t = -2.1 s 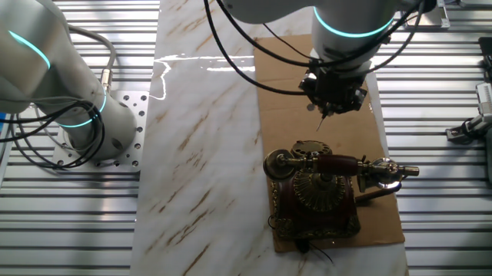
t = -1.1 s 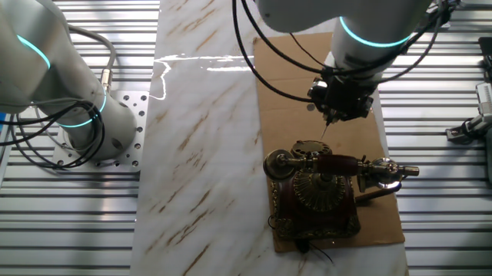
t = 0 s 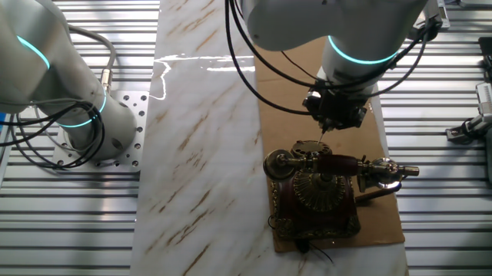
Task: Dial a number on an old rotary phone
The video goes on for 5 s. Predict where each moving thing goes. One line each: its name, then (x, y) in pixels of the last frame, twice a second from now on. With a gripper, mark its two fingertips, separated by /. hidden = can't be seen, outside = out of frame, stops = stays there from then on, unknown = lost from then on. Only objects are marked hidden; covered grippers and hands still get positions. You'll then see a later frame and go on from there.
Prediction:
thin dialing stick: (321, 136) (322, 139) (328, 138) (333, 136) (337, 134) (341, 134) (341, 134) (341, 134) (340, 134) (339, 135) (333, 134)
gripper: (325, 126)/(328, 127) (325, 128)/(328, 129) (327, 129)/(330, 130) (338, 124)/(341, 126) (339, 124)/(342, 125) (342, 124)/(345, 125) (343, 123)/(346, 124) (344, 122)/(347, 124) (345, 124)/(348, 125) (345, 125)/(347, 126) (334, 123)/(337, 124)

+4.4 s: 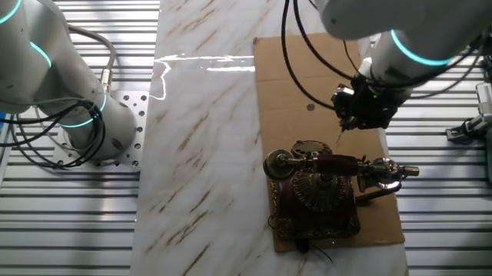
thin dialing stick: (340, 136) (335, 135) (329, 134) (328, 133) (329, 133) (327, 133) (323, 137) (318, 143) (317, 145) stops
gripper: (345, 125)/(347, 126) (334, 123)/(337, 124) (333, 122)/(336, 124) (333, 121)/(336, 123) (333, 122)/(336, 123) (332, 120)/(335, 122) (325, 127)/(328, 128) (322, 132)/(325, 133) stops

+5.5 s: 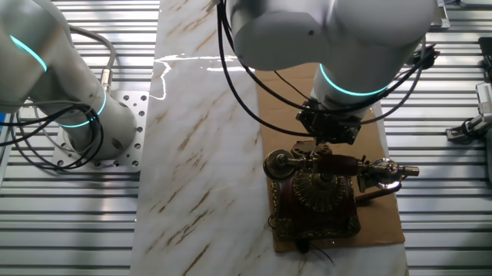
thin dialing stick: (314, 149) (311, 150) (306, 150) (303, 151) (301, 151) stops
gripper: (319, 138)/(322, 139) (315, 138)/(318, 139) (311, 139)/(313, 140) (309, 139)/(311, 141) (307, 140)/(310, 141) (306, 140)/(309, 141) stops

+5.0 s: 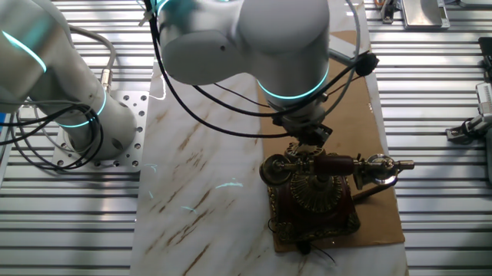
thin dialing stick: (298, 149) (298, 148) (298, 146) (299, 144) (304, 136) (317, 124) (324, 113) (324, 109) (324, 108) (322, 109) (316, 115)
gripper: (303, 139)/(306, 140) (302, 138)/(305, 140) (302, 136)/(305, 137) (304, 135)/(306, 136) (310, 128)/(313, 129) (324, 112)/(327, 114) (327, 105)/(330, 106) (326, 102)/(329, 103) (325, 100)/(327, 101) (322, 101)/(325, 102) (316, 107)/(319, 108)

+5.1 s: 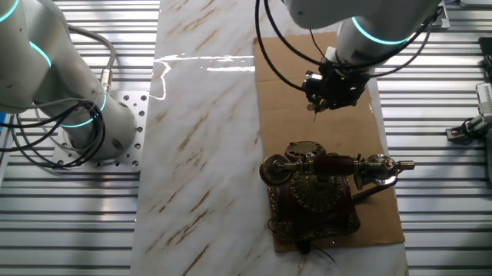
thin dialing stick: (314, 117) (313, 121) (311, 127) (310, 130) (311, 134) (310, 137) (311, 139) (314, 140) (317, 142) (317, 145) (314, 147)
gripper: (316, 108)/(319, 109) (313, 114)/(316, 115) (311, 118)/(314, 119) (310, 121)/(313, 122) (311, 125)/(314, 126) (310, 128)/(313, 129) (310, 129)/(313, 130) (312, 131)/(315, 131) (317, 131)/(320, 132) (316, 135)/(319, 135) (313, 135)/(316, 136)

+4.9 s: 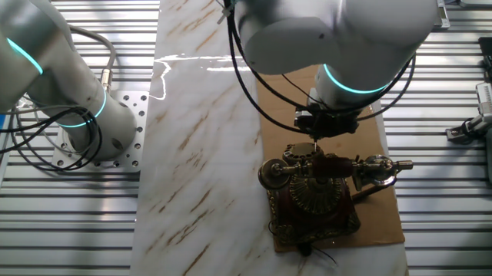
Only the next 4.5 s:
thin dialing stick: (315, 146) (311, 147) (306, 149) (302, 150) stops
gripper: (314, 135)/(317, 136) (310, 135)/(313, 136) (306, 136)/(309, 137) (303, 137)/(306, 138) stops

